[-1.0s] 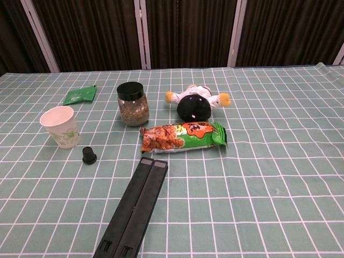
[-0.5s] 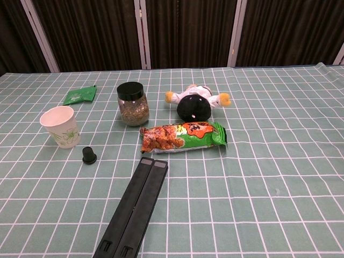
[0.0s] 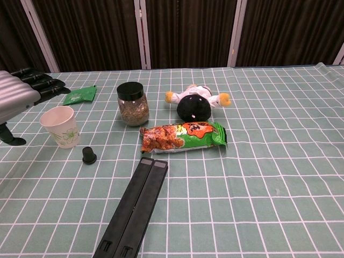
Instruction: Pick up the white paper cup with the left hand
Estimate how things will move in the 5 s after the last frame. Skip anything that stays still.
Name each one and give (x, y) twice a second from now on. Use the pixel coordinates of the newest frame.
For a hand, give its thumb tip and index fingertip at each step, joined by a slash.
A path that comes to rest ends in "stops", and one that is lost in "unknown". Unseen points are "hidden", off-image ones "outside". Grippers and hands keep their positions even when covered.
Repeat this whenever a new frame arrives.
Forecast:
white paper cup with floral print: (61, 127) (61, 127) (59, 129) (54, 124) (46, 114) (47, 124) (49, 120) (49, 120) (49, 120) (47, 122) (63, 102)
left robot hand: (24, 142)/(69, 91) (40, 141)/(92, 104) (46, 140)/(84, 112) (45, 134)/(68, 109) (42, 126)/(43, 103) (43, 133)/(49, 87) (29, 128)/(61, 77) (35, 138)/(76, 96) (41, 139)/(74, 104) (48, 138)/(64, 113) (75, 110)/(70, 82)

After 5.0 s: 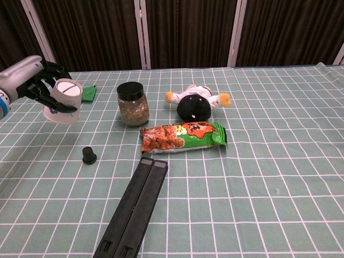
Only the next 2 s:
white paper cup with floral print: (63, 102) (78, 112) (90, 133) (87, 144) (86, 147)
left robot hand: (75, 110)/(70, 82) (83, 113)/(76, 89) (95, 135)/(89, 109) (88, 142)/(87, 109) (82, 140)/(80, 92)

